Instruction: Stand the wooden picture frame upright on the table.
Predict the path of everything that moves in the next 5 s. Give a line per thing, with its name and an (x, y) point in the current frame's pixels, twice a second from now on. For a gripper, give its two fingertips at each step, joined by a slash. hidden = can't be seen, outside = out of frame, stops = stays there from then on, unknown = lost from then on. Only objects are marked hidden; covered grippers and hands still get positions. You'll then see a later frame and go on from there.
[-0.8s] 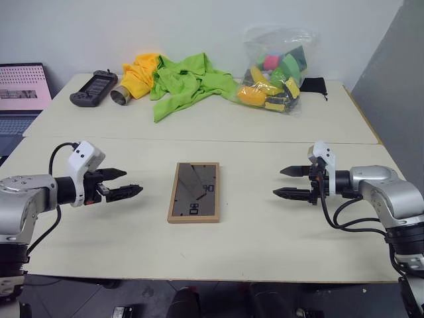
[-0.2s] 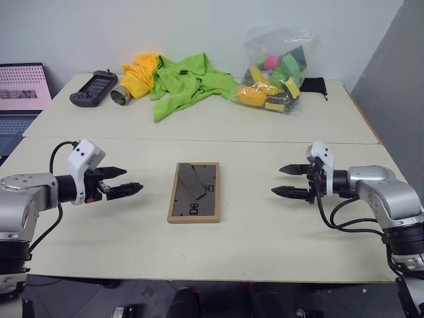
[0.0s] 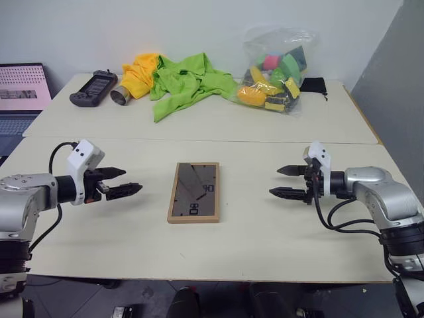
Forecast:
wooden picture frame: (195, 192) (195, 192) (195, 192) (196, 192) (193, 190) (190, 189) (193, 184) (198, 174) (199, 175) (198, 177) (198, 181)
left gripper: (127, 172)/(142, 186) (136, 175)/(151, 187) (166, 193)/(161, 196) (174, 193)/(168, 197) (182, 194)/(175, 198) (186, 201)/(181, 203) (189, 199)/(185, 201) (193, 191)/(189, 193) (193, 192)/(189, 194) (192, 193)/(188, 196) (192, 196)/(188, 199)
right gripper: (277, 171)/(269, 191) (262, 177)/(255, 199) (244, 184)/(238, 208) (227, 192)/(226, 200) (216, 197)/(216, 199) (214, 197)/(214, 199) (221, 184)/(219, 188) (233, 162)/(227, 172) (236, 155)/(229, 174) (249, 153)/(242, 179) (253, 158)/(250, 187)

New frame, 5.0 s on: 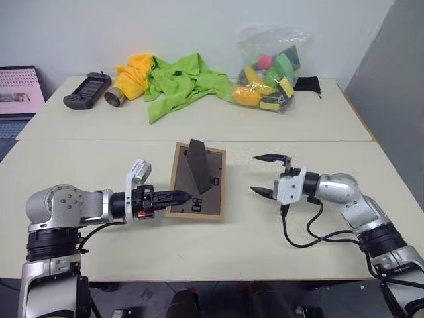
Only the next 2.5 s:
wooden picture frame: (198, 181) (206, 183) (207, 185) (218, 147) (222, 142) (225, 139)
left gripper: (192, 196)/(188, 199) (199, 198)/(195, 201) (199, 197)/(193, 202) (157, 164)/(152, 170) (159, 168)/(170, 176) (162, 172)/(184, 181)
right gripper: (253, 158)/(250, 187) (212, 157)/(213, 181) (215, 167)/(217, 175) (229, 150)/(227, 161) (228, 154)/(222, 164) (242, 156)/(228, 170)

